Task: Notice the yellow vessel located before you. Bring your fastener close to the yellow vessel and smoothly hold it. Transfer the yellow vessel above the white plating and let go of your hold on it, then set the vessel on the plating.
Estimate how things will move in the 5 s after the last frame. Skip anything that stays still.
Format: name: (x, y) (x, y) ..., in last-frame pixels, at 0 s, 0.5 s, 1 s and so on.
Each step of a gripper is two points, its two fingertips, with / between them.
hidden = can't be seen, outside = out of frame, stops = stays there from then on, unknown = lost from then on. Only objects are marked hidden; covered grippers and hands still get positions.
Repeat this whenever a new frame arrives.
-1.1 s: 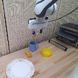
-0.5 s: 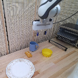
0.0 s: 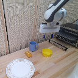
yellow bowl: (47, 53) (47, 53) (47, 53) (47, 53) (47, 51) (47, 48) (45, 45) (40, 41) (36, 36) (30, 43) (25, 52)
gripper: (52, 37)/(45, 37) (54, 43)/(47, 43) (55, 49)/(48, 49) (56, 52)/(49, 53) (54, 53)/(51, 53) (53, 51)/(52, 51) (53, 42)/(53, 42) (50, 36)/(49, 36) (42, 35)/(42, 35) (33, 39)/(33, 39) (27, 46)/(27, 46)

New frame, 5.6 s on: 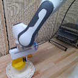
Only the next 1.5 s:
yellow bowl: (19, 63) (21, 69) (21, 69) (21, 68)
gripper: (25, 59)/(25, 59) (27, 67)/(27, 67) (27, 65)/(27, 65) unknown

